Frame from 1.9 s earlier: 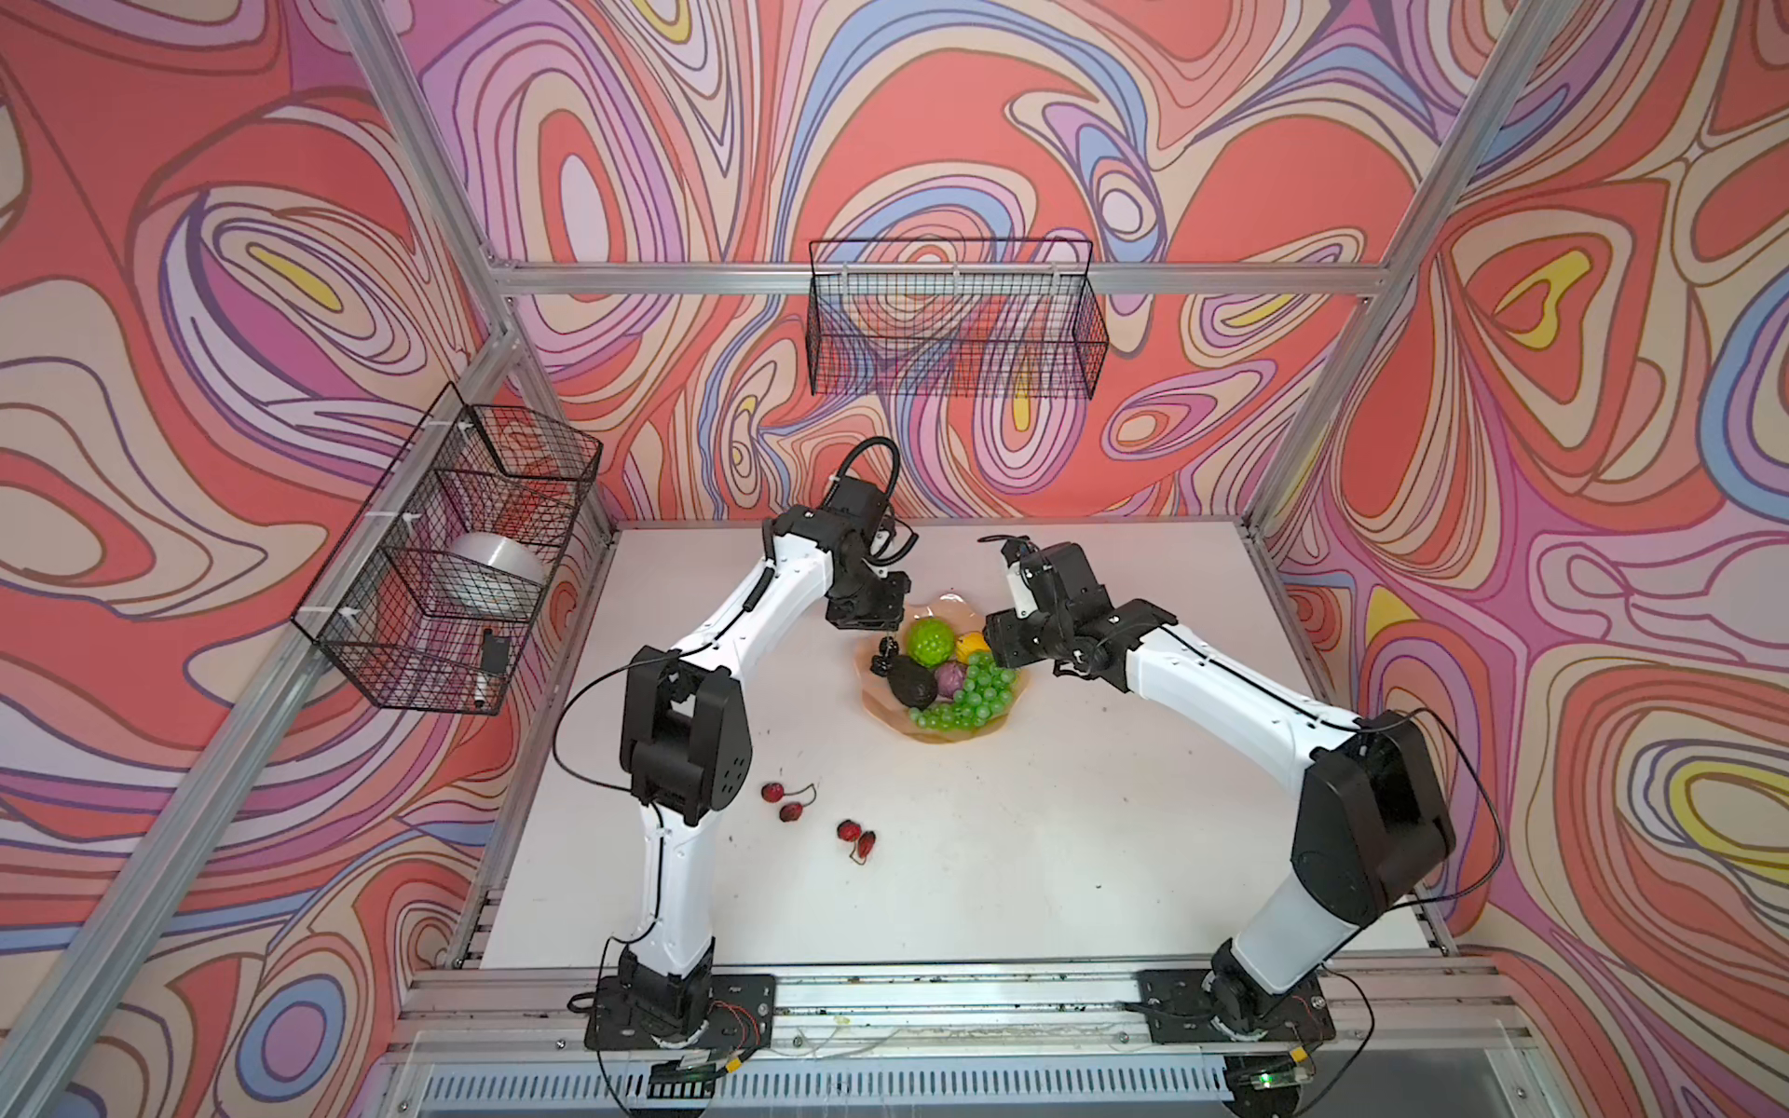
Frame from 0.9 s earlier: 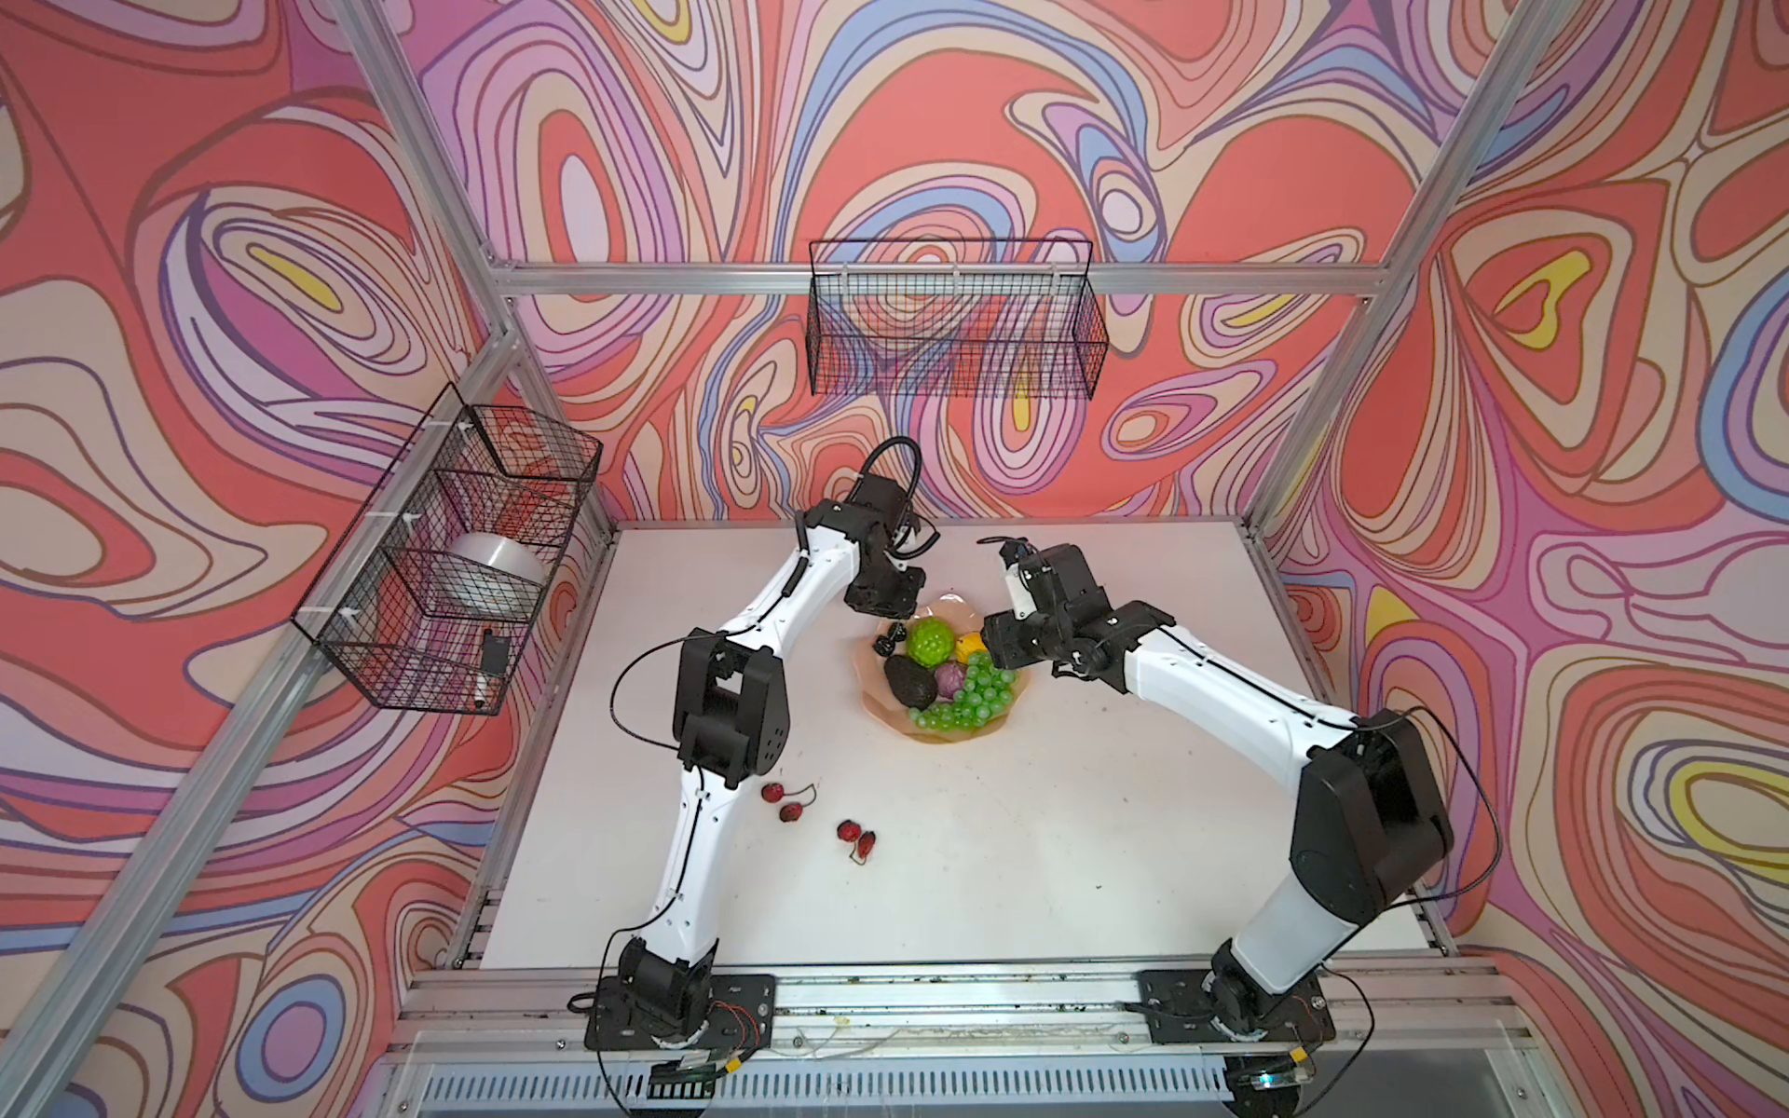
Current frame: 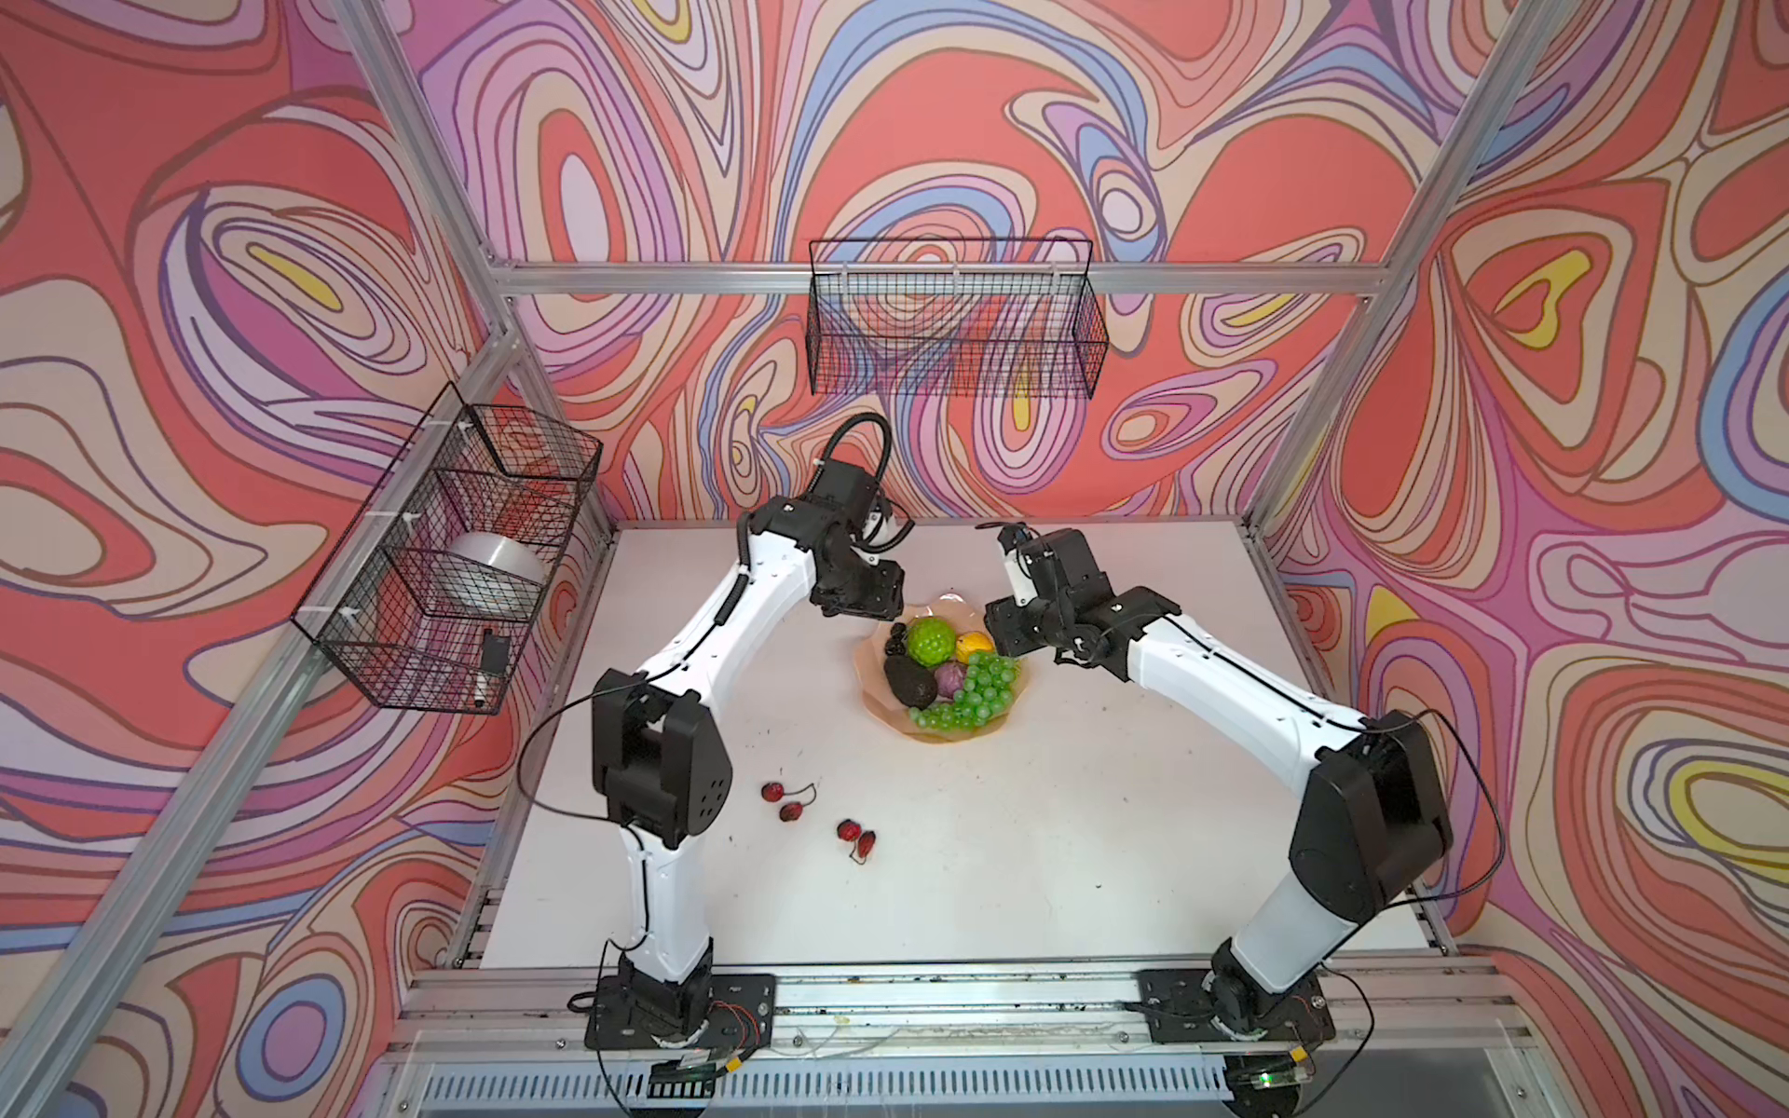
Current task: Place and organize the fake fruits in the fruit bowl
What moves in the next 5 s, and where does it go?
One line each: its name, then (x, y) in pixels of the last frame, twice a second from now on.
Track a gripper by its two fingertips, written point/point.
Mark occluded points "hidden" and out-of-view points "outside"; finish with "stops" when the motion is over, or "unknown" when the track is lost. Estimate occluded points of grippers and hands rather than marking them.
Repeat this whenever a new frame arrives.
robot's left gripper: (869, 607)/(904, 612) (825, 722)/(863, 721) (822, 792)/(852, 795) (805, 796)/(835, 801) (800, 800)/(829, 806) (806, 799)/(822, 801) (821, 798)/(822, 799) (854, 706)/(855, 706) (803, 766)/(844, 767) (797, 799)/(839, 802) (796, 818)/(829, 820)
robot's right gripper: (987, 622)/(1025, 609) (969, 646)/(1007, 630) (948, 693)/(985, 678) (955, 707)/(992, 692) stops

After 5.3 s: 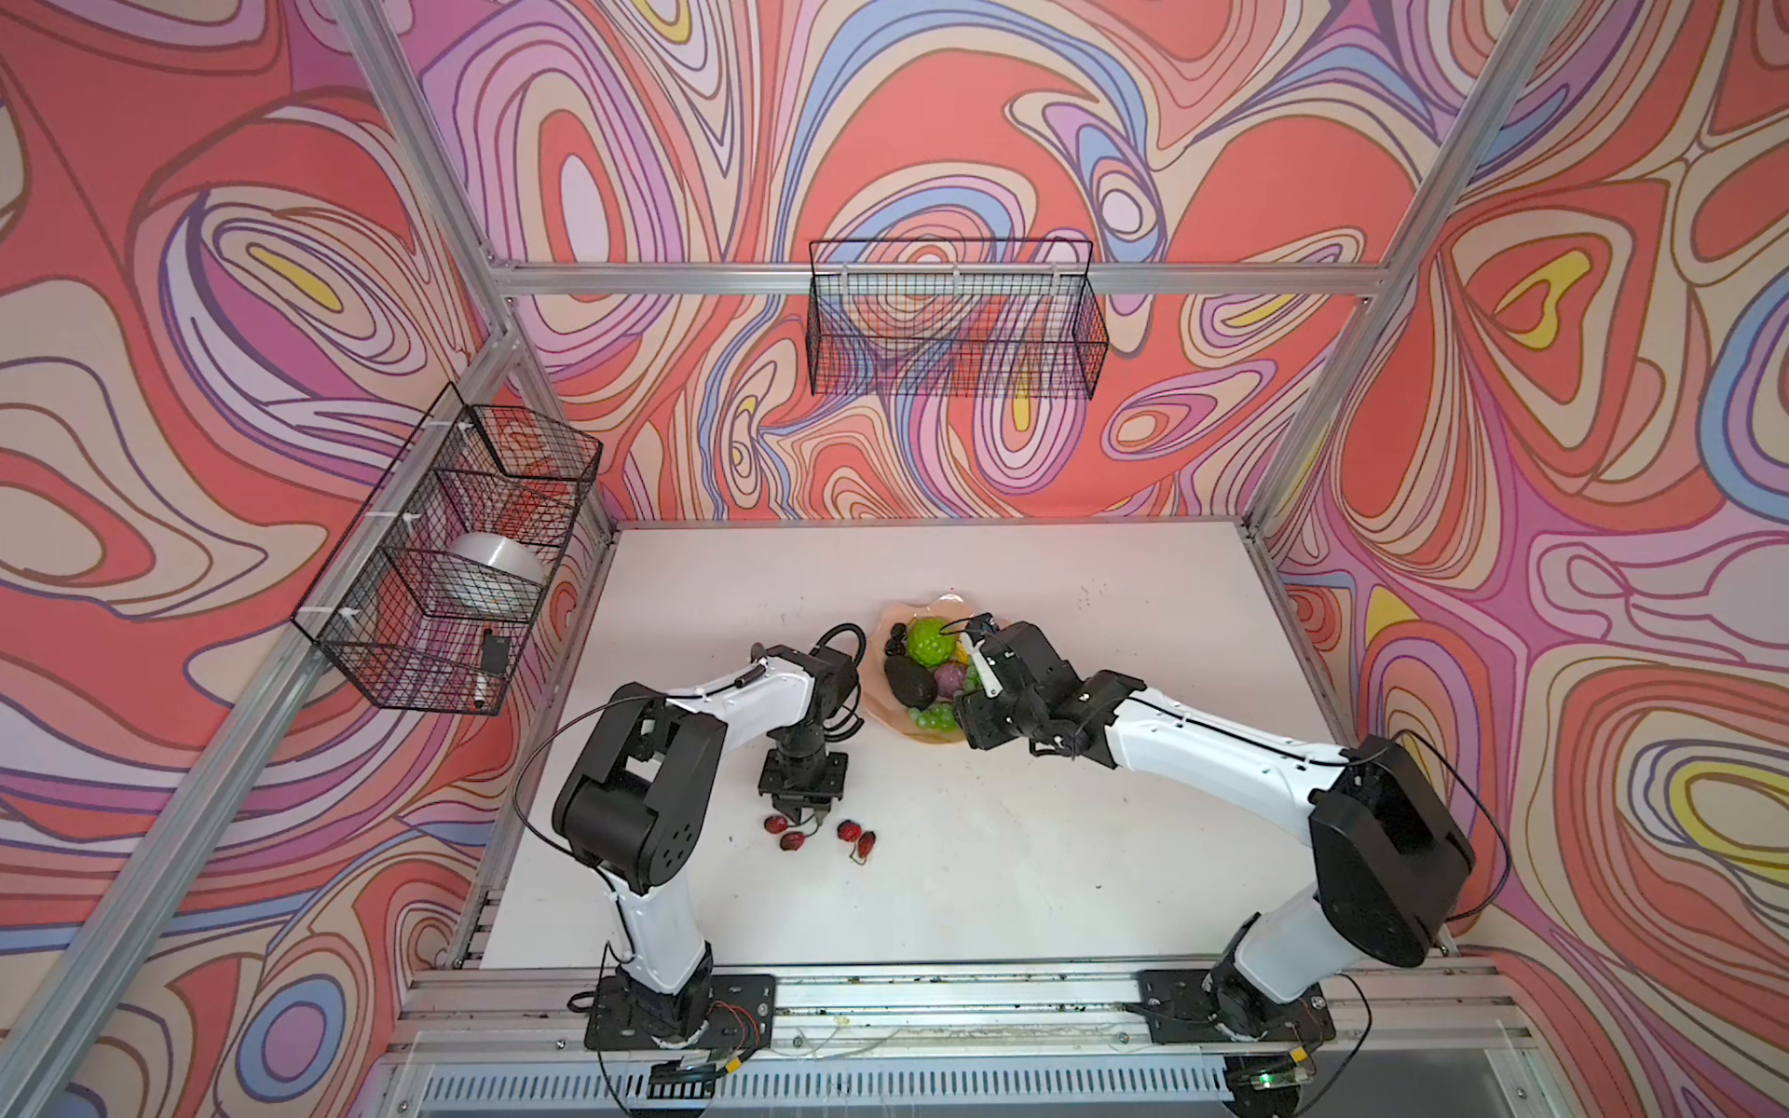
red cherry pair: (786, 827) (794, 827) (816, 798) (853, 704) (877, 671) (884, 677) stops
robot's left gripper: (803, 823)/(822, 824) (814, 827)/(814, 827) (830, 774)/(830, 774) (874, 664)/(875, 664) (883, 646)/(883, 646) (883, 651)/(894, 645) (871, 637)/(893, 627) (817, 661)/(860, 647) (754, 749)/(803, 728) (732, 779)/(780, 753) (735, 778)/(783, 751)
robot's right gripper: (955, 715)/(992, 700) (954, 715)/(991, 701) (954, 714)/(990, 700) (956, 706)/(993, 692) (958, 703)/(996, 689) (959, 704)/(997, 690) (961, 698)/(1000, 684) (905, 750)/(941, 729) (863, 845)/(896, 817) (835, 874)/(863, 838) (852, 847)/(861, 834)

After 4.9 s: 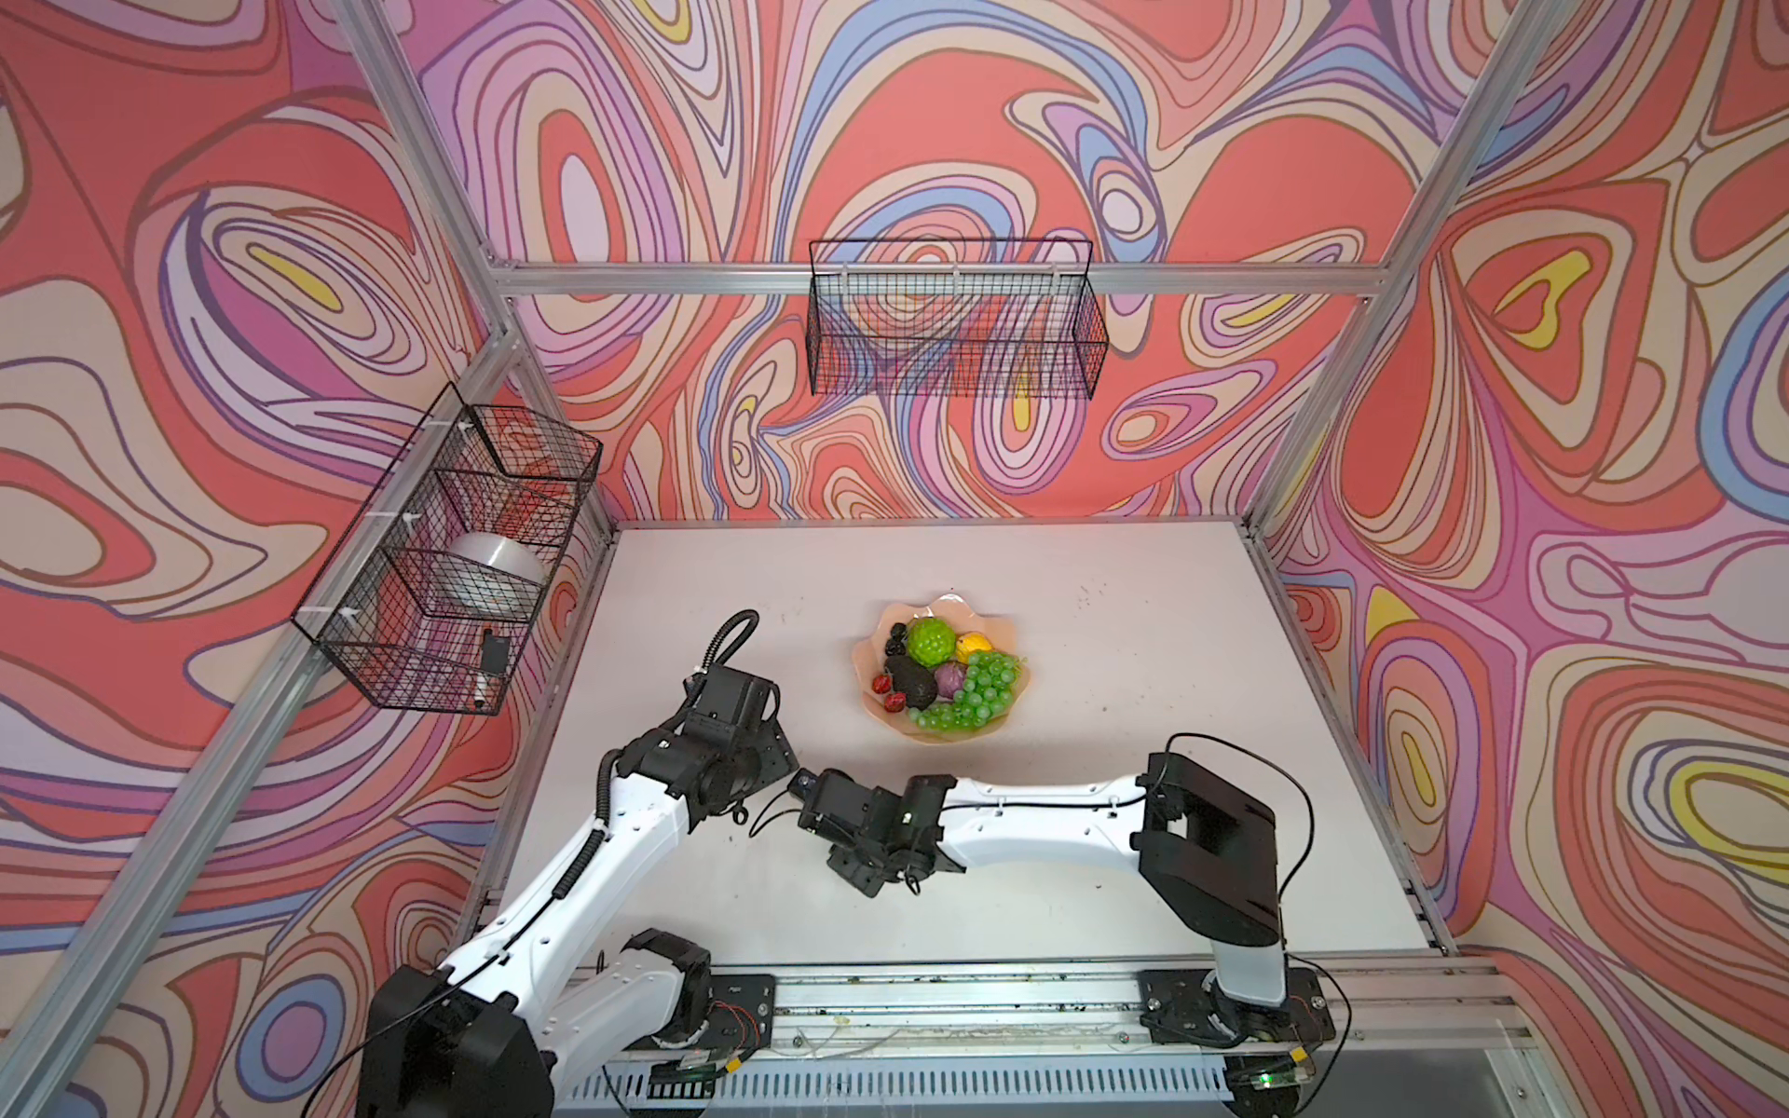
red cherry pair: hidden hidden (886, 713) (889, 682) (872, 651) (875, 654) stops
robot's left gripper: (734, 778)/(783, 751) (737, 776)/(785, 749) (731, 776)/(779, 749) (728, 778)/(777, 753) (729, 778)/(778, 753) (730, 779)/(780, 754) (734, 780)/(783, 755) (729, 763)/(796, 730) (720, 676)/(794, 665) (677, 707)/(747, 704) (682, 689)/(750, 685)
robot's right gripper: (849, 854)/(863, 832) (861, 834)/(861, 832) (888, 708)/(889, 707) (895, 684)/(896, 683) (876, 642)/(877, 641) (878, 647)/(879, 646) (892, 658)/(892, 658) (877, 630)/(907, 626) (971, 594)/(1036, 572) (1143, 636)/(1215, 638) (1121, 658)/(1184, 659)

